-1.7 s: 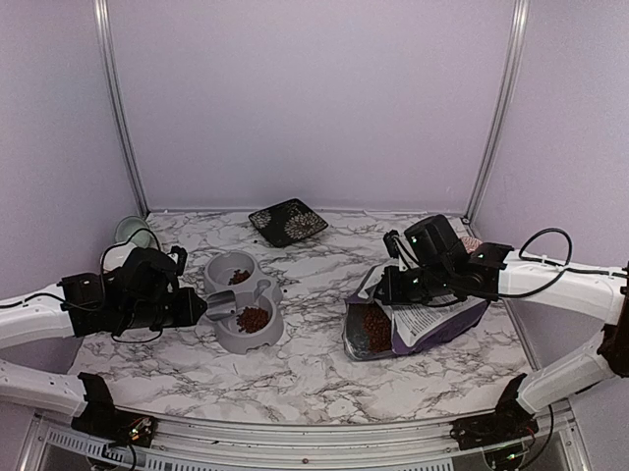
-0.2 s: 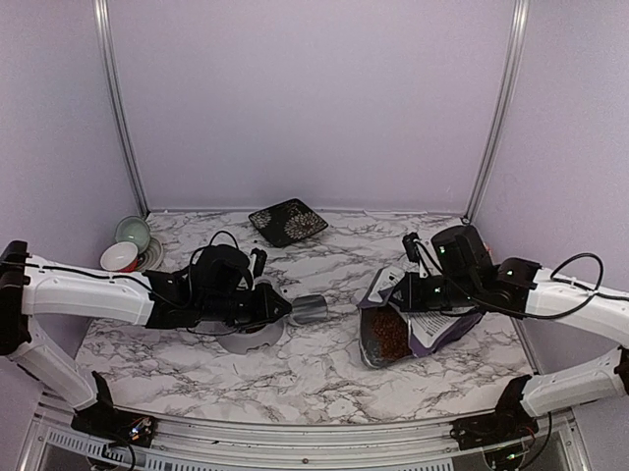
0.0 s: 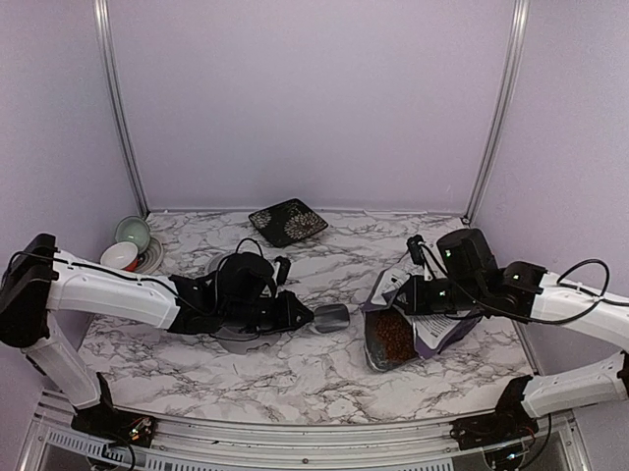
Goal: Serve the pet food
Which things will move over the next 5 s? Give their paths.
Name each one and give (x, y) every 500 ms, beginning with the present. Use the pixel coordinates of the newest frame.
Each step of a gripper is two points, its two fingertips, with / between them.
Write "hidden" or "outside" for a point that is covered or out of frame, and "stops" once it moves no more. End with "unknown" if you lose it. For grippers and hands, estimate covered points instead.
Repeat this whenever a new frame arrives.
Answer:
purple puppy food bag: (420, 318) (420, 318) (420, 318) (420, 318) (425, 314) (410, 320) (406, 322) stops
metal scoop: (321, 319) (326, 331) (331, 343) (324, 348) (316, 343) (309, 340) stops
robot's left gripper: (307, 318)/(312, 317) (319, 337)/(324, 336) (316, 347)/(321, 345) (303, 361)/(314, 357) (294, 362)/(310, 357) (285, 362)/(306, 355) (286, 349)/(308, 345) (296, 283)/(316, 303) (307, 291)/(308, 329) (349, 303)/(343, 338) (367, 309)/(362, 335)
robot's right gripper: (393, 297)/(393, 297) (394, 298)/(394, 298) (394, 298)/(394, 298) (394, 299)/(394, 299) (404, 287)/(404, 287) (387, 283)/(387, 283) (406, 275)/(406, 275) (407, 275)/(407, 275) (405, 278)/(405, 278) stops

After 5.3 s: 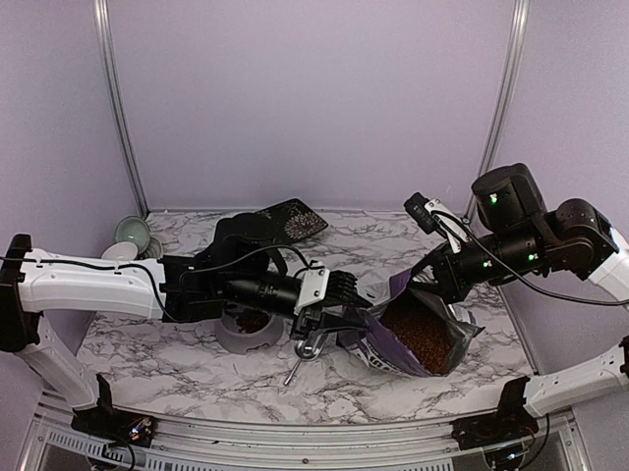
purple puppy food bag: (408, 326) (407, 325) (405, 318) (400, 301) (392, 294) (383, 294) (374, 294) (368, 295) (364, 295) stops
metal scoop: (310, 342) (310, 342) (308, 341) (305, 340) (301, 340) (297, 340) (292, 341) (288, 341) stops
robot's left gripper: (371, 309)/(368, 329) (377, 313)/(377, 316) (376, 298)/(376, 299) (352, 252)/(352, 252) (341, 248)/(341, 249) (321, 245)/(321, 245) (315, 248)/(315, 248) (308, 256)/(308, 256) (305, 259)/(305, 259) (304, 263)/(304, 263) (304, 266)/(304, 267)
robot's right gripper: (404, 280)/(404, 280) (403, 282)/(403, 282) (403, 271)/(407, 267) (437, 218)/(458, 206) (443, 246)/(457, 224) (458, 265)/(472, 241) (429, 290)/(444, 266) (436, 288)/(448, 264) (422, 292)/(433, 262) (419, 285)/(431, 250) (414, 280)/(420, 257)

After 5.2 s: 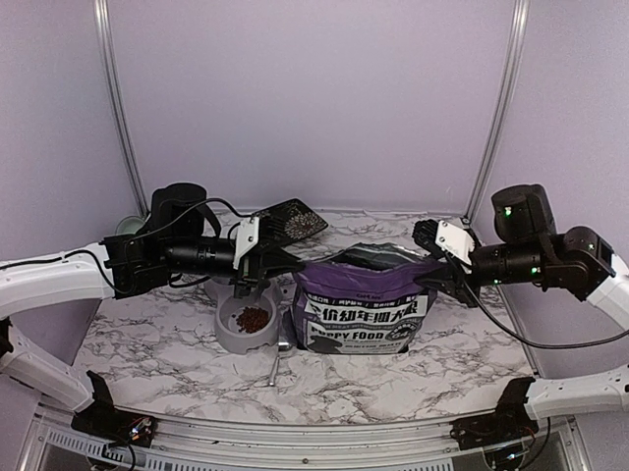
purple puppy food bag: (364, 298) (363, 303) (365, 307) (369, 311) (373, 314) stops
robot's left gripper: (304, 265)/(304, 266) (301, 260)/(301, 260) (302, 252)/(302, 258) (359, 221)/(362, 260) (417, 265)/(416, 292) (414, 269)/(414, 287) (412, 274)/(412, 275) (410, 273)/(410, 274) (410, 277)/(410, 277) (410, 278)/(410, 278) (398, 272)/(397, 288)
robot's right gripper: (416, 278)/(419, 266) (424, 273)/(424, 273) (428, 274)/(428, 274) (430, 278)/(430, 278) (435, 284)/(435, 284) (435, 285)/(435, 285) (437, 285)/(437, 285) (439, 278)/(445, 251) (424, 282)/(429, 261) (422, 281)/(422, 279) (424, 279)/(424, 279)

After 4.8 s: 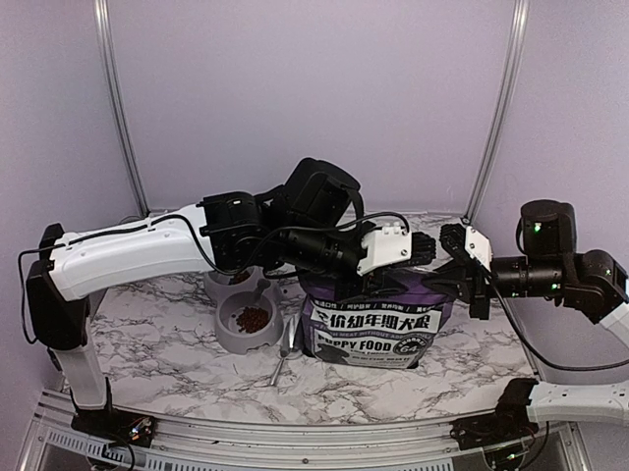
robot's left gripper: (404, 271)/(404, 289) (392, 276)/(392, 278) (382, 275)/(382, 276) (379, 273)/(379, 274) (374, 273)/(374, 274) (367, 270)/(367, 280) (350, 274)/(350, 275) (338, 270)/(338, 271) (325, 267)/(325, 268) (316, 261)/(316, 263) (314, 263)/(314, 265)
robot's right gripper: (424, 280)/(424, 280) (424, 279)/(424, 279) (425, 278)/(425, 278) (423, 286)/(426, 273) (404, 284)/(405, 274) (401, 275)/(401, 275) (403, 277)/(403, 277) (405, 278)/(405, 278) (407, 279)/(407, 279) (407, 281)/(408, 277) (402, 283)/(404, 263)

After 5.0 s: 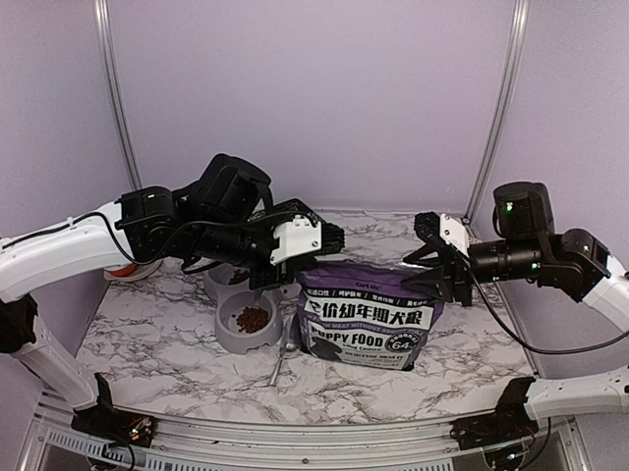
robot's left gripper: (314, 263)/(314, 265) (306, 250)/(308, 265) (323, 241)/(326, 267) (376, 265)/(377, 273) (380, 263)/(380, 268) (374, 260)/(376, 277) (372, 255)/(374, 278) (368, 242)/(373, 268) (359, 217)/(367, 244) (321, 204)/(333, 231) (308, 231)/(321, 260)
robot's right gripper: (402, 283)/(404, 263) (396, 274)/(397, 263) (394, 268)/(394, 268) (396, 269)/(396, 269) (398, 270)/(398, 270) (397, 277)/(399, 266) (397, 282)/(399, 262) (396, 280)/(401, 254) (394, 278)/(404, 243) (399, 276)/(416, 238) (398, 277)/(415, 233)

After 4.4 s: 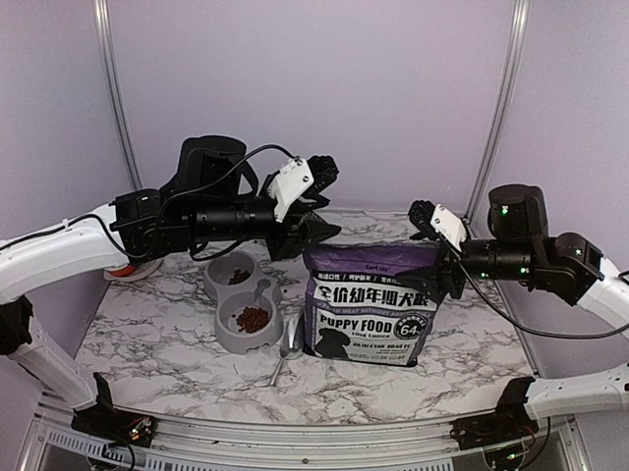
purple puppy food bag: (370, 303) (374, 304) (379, 304) (383, 304) (384, 303) (384, 302) (386, 295) (386, 285) (376, 275) (357, 258) (337, 239)
metal scoop: (288, 344) (290, 344) (292, 344) (294, 343) (294, 343) (294, 343) (294, 343) (294, 343) (293, 344) (295, 347) (313, 352)
robot's left gripper: (327, 204)/(338, 231) (306, 228)/(319, 257) (330, 248)/(337, 271) (313, 236)/(325, 265) (276, 302)/(291, 325) (308, 320)/(327, 340) (321, 313)/(340, 329) (321, 306)/(340, 322) (315, 297)/(334, 313) (299, 282)/(319, 297) (286, 264)/(306, 277)
robot's right gripper: (398, 275)/(413, 239) (398, 277)/(417, 233) (404, 246)/(422, 197) (429, 238)/(457, 201) (445, 270)/(476, 257) (424, 330)/(451, 329) (408, 338)/(431, 340) (402, 333)/(425, 333) (388, 325)/(416, 323) (368, 307)/(397, 305) (349, 286)/(379, 283)

